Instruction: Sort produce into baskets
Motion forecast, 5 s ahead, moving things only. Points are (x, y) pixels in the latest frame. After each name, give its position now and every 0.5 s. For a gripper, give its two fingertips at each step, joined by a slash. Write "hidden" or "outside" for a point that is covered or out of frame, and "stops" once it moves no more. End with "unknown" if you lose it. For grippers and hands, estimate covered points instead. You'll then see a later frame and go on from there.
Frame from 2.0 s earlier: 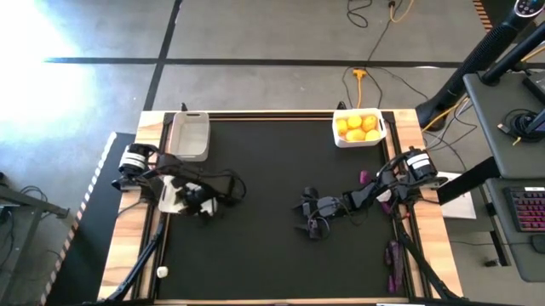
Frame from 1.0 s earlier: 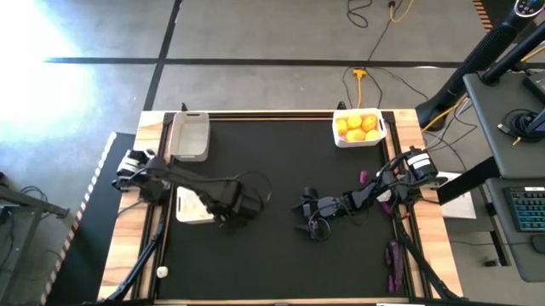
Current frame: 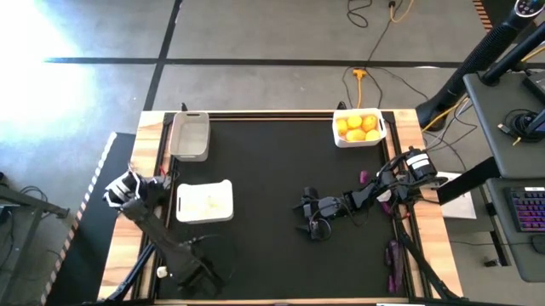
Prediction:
small cream garlic bulb: (162, 272) (162, 272) (162, 272) (162, 272) (161, 271) (161, 270) hidden hidden hidden hidden (206, 207)
left gripper: (169, 285)/(186, 269) (159, 286)/(174, 271) (158, 282)/(170, 267) (158, 280)/(167, 265) (158, 278)/(166, 265) (159, 276)/(165, 265) (178, 260)/(184, 249) (202, 240)/(207, 230) (208, 216)/(212, 206) (204, 213)/(209, 199) (206, 196)/(210, 176)

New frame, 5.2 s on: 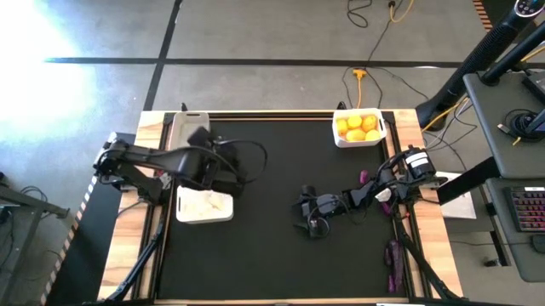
large white garlic bulb: (383, 194) (383, 194) (383, 194) (383, 194) hidden (383, 194) hidden hidden hidden hidden (290, 192)
left gripper: (207, 184)/(211, 162) (221, 175)/(225, 153) (268, 183)/(269, 160) (291, 174)/(298, 156) (307, 179)/(312, 163) (312, 182)/(315, 167) (309, 181)/(311, 167) (307, 180)/(308, 166) (305, 178)/(304, 166) (292, 177)/(292, 164) (279, 175)/(280, 162)
right gripper: (293, 224)/(291, 206) (293, 224)/(291, 206) (298, 223)/(302, 206) (324, 223)/(326, 206) (360, 210)/(358, 191) (379, 204)/(374, 184) (368, 201)/(364, 183) (358, 198)/(353, 182) (347, 195)/(343, 181) (324, 196)/(320, 183) (301, 198)/(297, 185)

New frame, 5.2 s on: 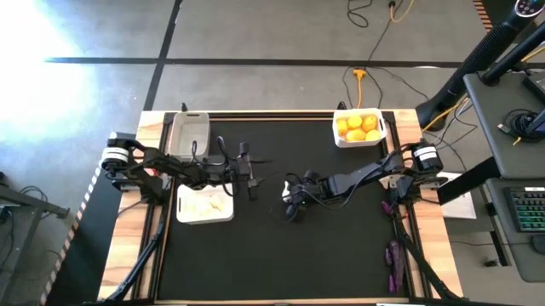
pinkish garlic bulb: (383, 178) (383, 178) (383, 178) (383, 178) (383, 178) (380, 180) (377, 182) hidden (287, 217) stops
left gripper: (273, 174)/(275, 161) (272, 180)/(275, 167) (272, 186)/(274, 173) (271, 191)/(274, 178) (269, 189)/(272, 175) (267, 188)/(270, 173) (268, 188)/(270, 173) (268, 188)/(271, 173) (277, 195)/(280, 179) (297, 212)/(301, 196) (293, 209)/(300, 196)
right gripper: (292, 199)/(288, 185) (319, 194)/(315, 179) (346, 189)/(343, 172) (372, 185)/(370, 167) (383, 185)/(382, 170) (381, 185)/(380, 174) (351, 198)/(349, 187) (303, 217)/(300, 206) (297, 226)/(292, 211) (313, 235)/(305, 215) (334, 240)/(323, 222)

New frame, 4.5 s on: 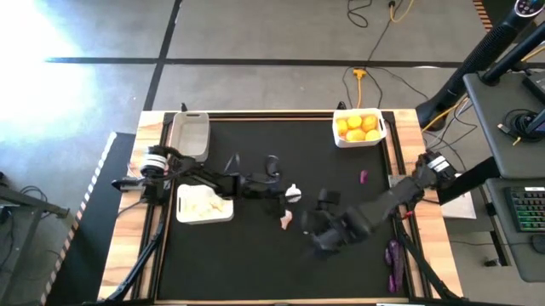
large white garlic bulb: (293, 194) (293, 194) (295, 196) (290, 193) (237, 189) hidden hidden (213, 196) stops
left gripper: (297, 212)/(301, 196) (293, 209)/(300, 196) (293, 203)/(299, 196) (289, 200)/(295, 191) (233, 196)/(238, 184) (209, 203)/(215, 190) (226, 207)/(232, 187) (272, 224)/(280, 205) (282, 228)/(290, 209) (284, 224)/(289, 210) (279, 218)/(283, 208)
right gripper: (313, 235)/(305, 215) (334, 240)/(323, 222) (326, 238)/(318, 219) (318, 223)/(317, 205) (316, 202)/(318, 187) (310, 212)/(311, 197) stops

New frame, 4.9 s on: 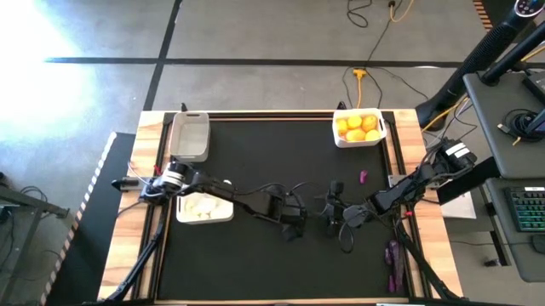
left gripper: (284, 220)/(288, 210) (259, 210)/(263, 200) (209, 203)/(212, 193) (211, 204)/(215, 190) (230, 202)/(234, 185) (271, 193)/(274, 176) (291, 185)/(296, 171) (294, 188)/(300, 173) (297, 194)/(302, 179) stops
right gripper: (312, 212)/(313, 197) (313, 212)/(313, 197) (313, 212)/(313, 197) (313, 212)/(313, 197) (313, 212)/(313, 197) (314, 212)/(314, 197) (322, 209)/(322, 193) (339, 200)/(336, 183) (355, 192)/(352, 174) (354, 183)/(351, 168) (340, 175)/(338, 163)

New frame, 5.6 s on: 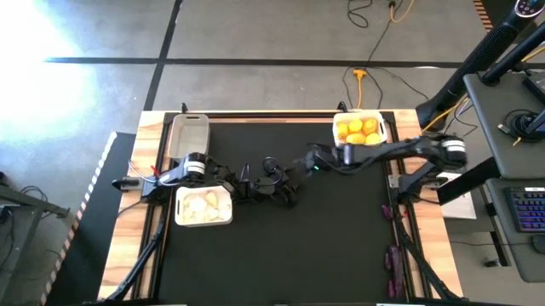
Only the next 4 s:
right gripper: (324, 164)/(323, 156) (303, 156)/(302, 148) (305, 161)/(303, 143) (330, 218)/(324, 200) (356, 217)/(352, 199) (382, 216)/(380, 198) (384, 215)/(383, 201) (386, 215)/(386, 203) (385, 213)/(385, 205)

